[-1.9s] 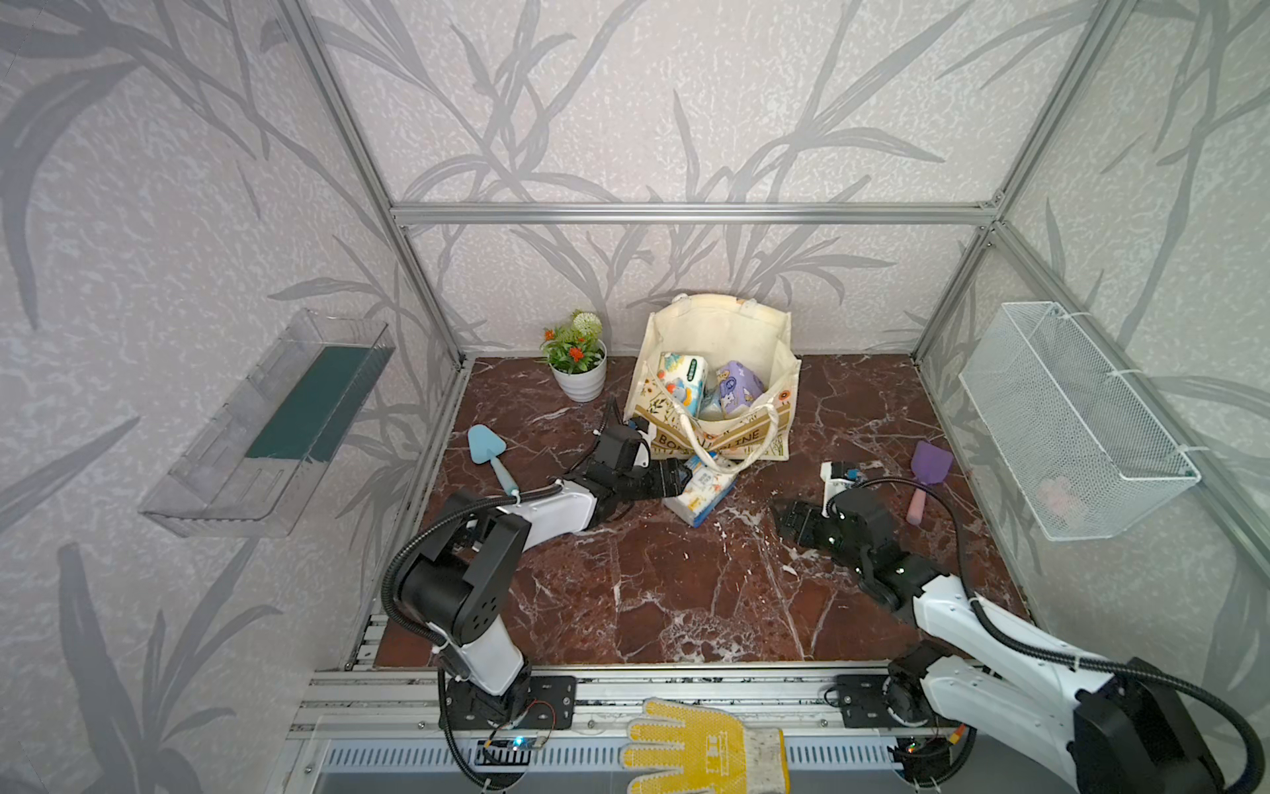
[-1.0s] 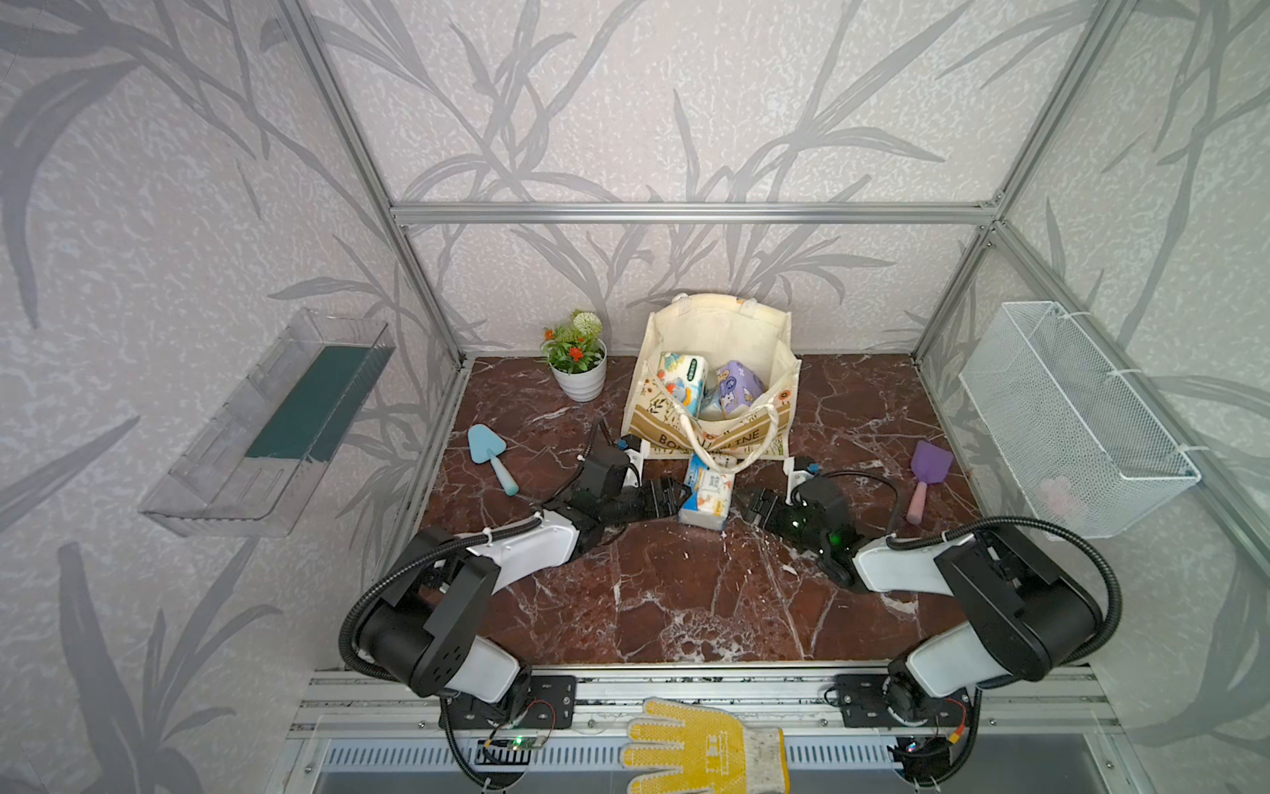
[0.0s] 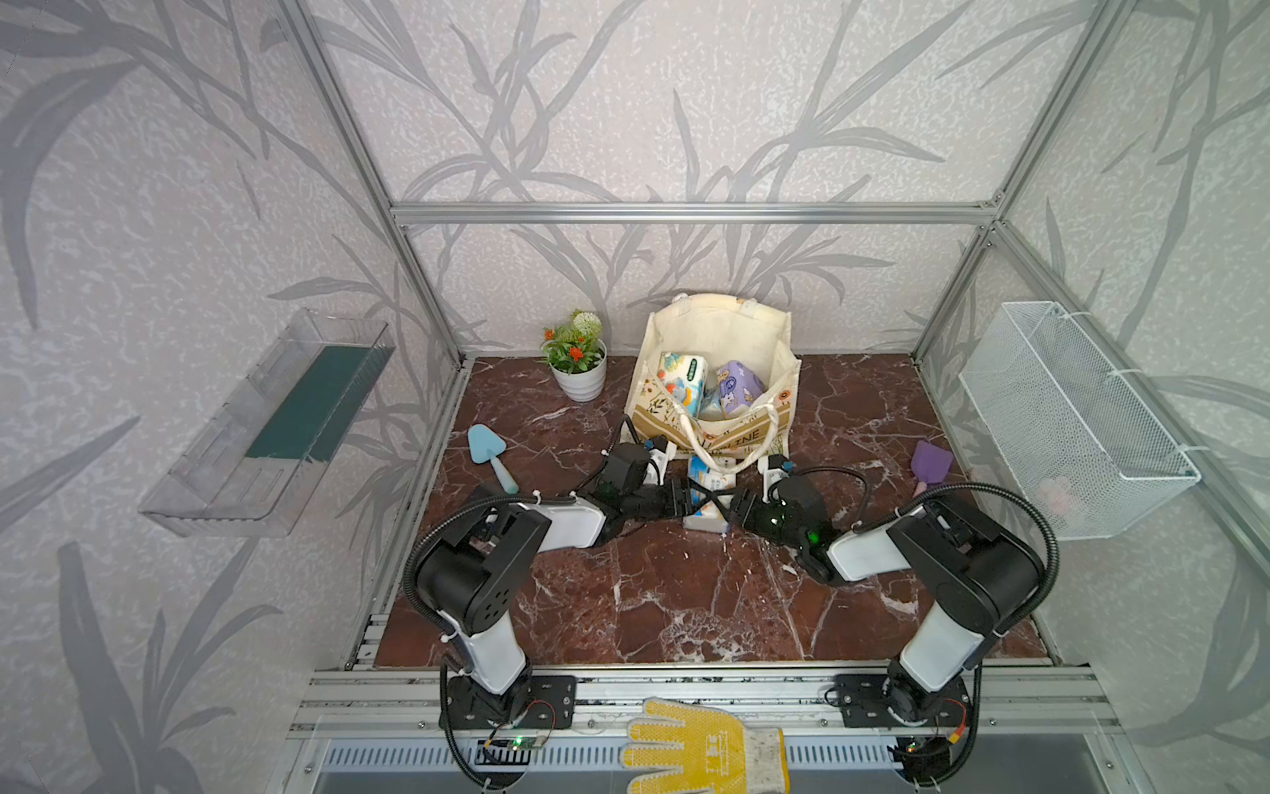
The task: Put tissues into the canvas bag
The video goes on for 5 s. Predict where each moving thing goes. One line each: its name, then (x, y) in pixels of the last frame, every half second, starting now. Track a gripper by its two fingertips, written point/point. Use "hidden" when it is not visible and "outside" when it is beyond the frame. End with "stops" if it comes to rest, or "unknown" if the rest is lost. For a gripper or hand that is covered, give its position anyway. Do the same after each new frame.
blue and white tissue pack: (710, 494) (709, 497) (709, 500) (711, 500) (714, 498) (714, 499) (712, 501) (710, 502) (699, 502) (681, 505) (662, 490)
left gripper: (701, 504)/(707, 492) (696, 509)/(700, 497) (688, 502)/(692, 489) (696, 502)/(702, 490) (708, 500)/(712, 488) (708, 500)/(712, 490) (706, 503)/(710, 493) (704, 506)/(708, 496) (693, 508)/(697, 498) (675, 511)/(679, 501) (656, 499)/(662, 488)
right gripper: (722, 514)/(728, 498) (725, 519)/(727, 503) (724, 520)/(725, 506) (725, 518)/(727, 504) (732, 518)/(733, 502) (738, 517)/(740, 501) (752, 515)/(754, 498) (766, 512)/(768, 494) (769, 520)/(770, 503) (751, 525)/(749, 506) (726, 526)/(723, 503)

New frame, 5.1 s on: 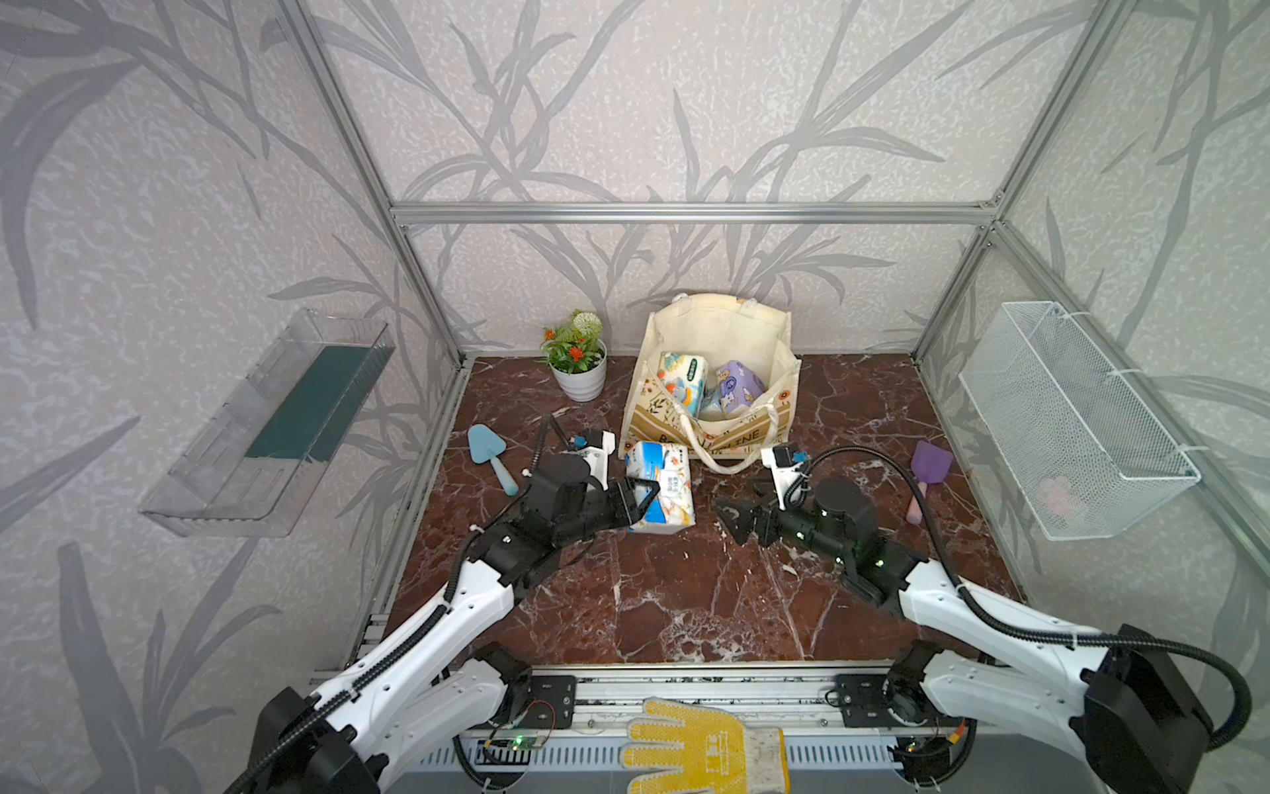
blue and white tissue pack: (659, 486) (667, 439) (702, 370) (729, 335) (739, 347) (742, 369) (739, 377) (730, 380) stops
left gripper: (653, 496)/(659, 484) (661, 451)/(667, 439) (698, 380)/(704, 368) (725, 342)/(731, 332) (737, 351)/(741, 341) (740, 370)/(744, 361) (741, 372)/(744, 361) (741, 364)/(743, 346) (739, 360)/(739, 336) (722, 375)/(724, 348) (706, 390)/(709, 361)
right gripper: (720, 526)/(718, 502) (714, 502)/(710, 476) (724, 456)/(718, 428) (761, 427)/(756, 401) (793, 419)/(789, 394) (802, 422)/(798, 397) (807, 433)/(804, 407) (822, 453)/(820, 428) (832, 472)/(832, 448) (823, 489)/(823, 466) (815, 507)/(815, 485)

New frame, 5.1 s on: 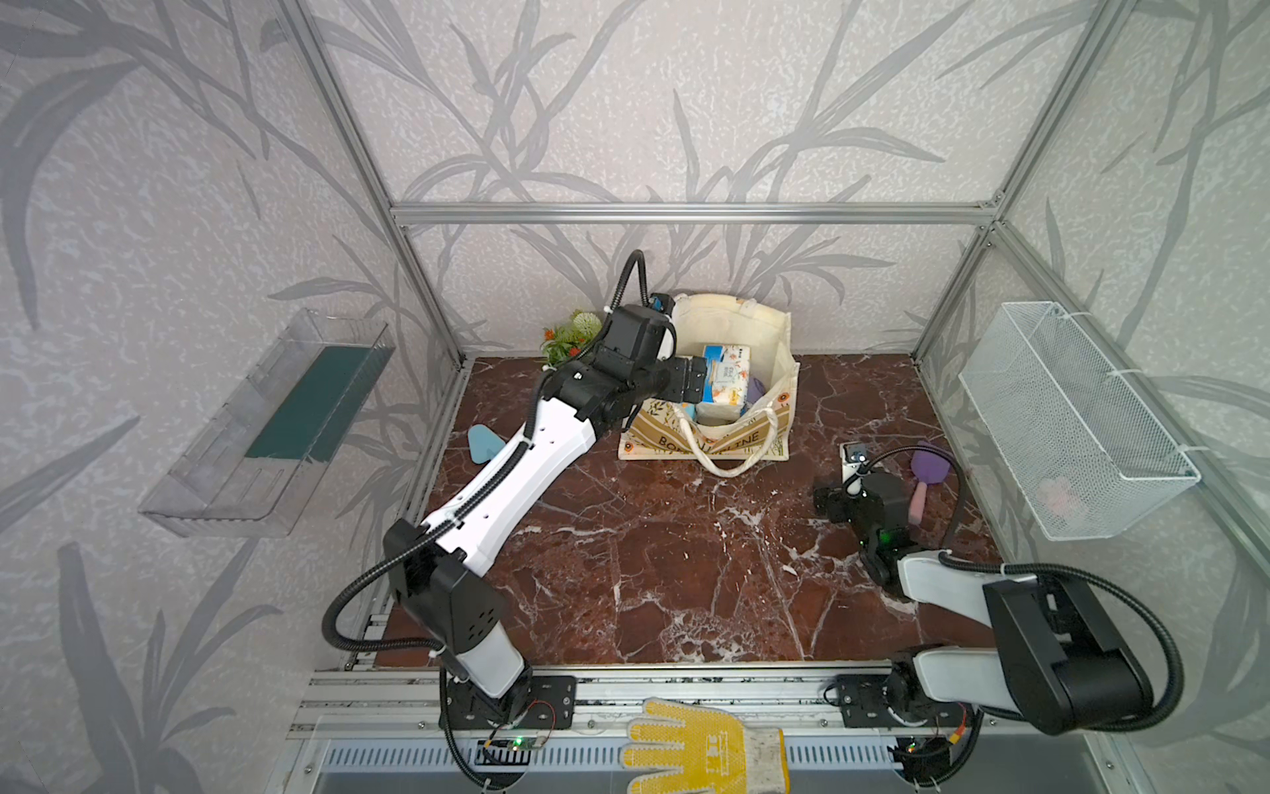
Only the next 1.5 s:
left gripper: (702, 393)/(707, 363) (615, 459)/(618, 433) (563, 494)/(564, 474) (563, 498)/(563, 478)

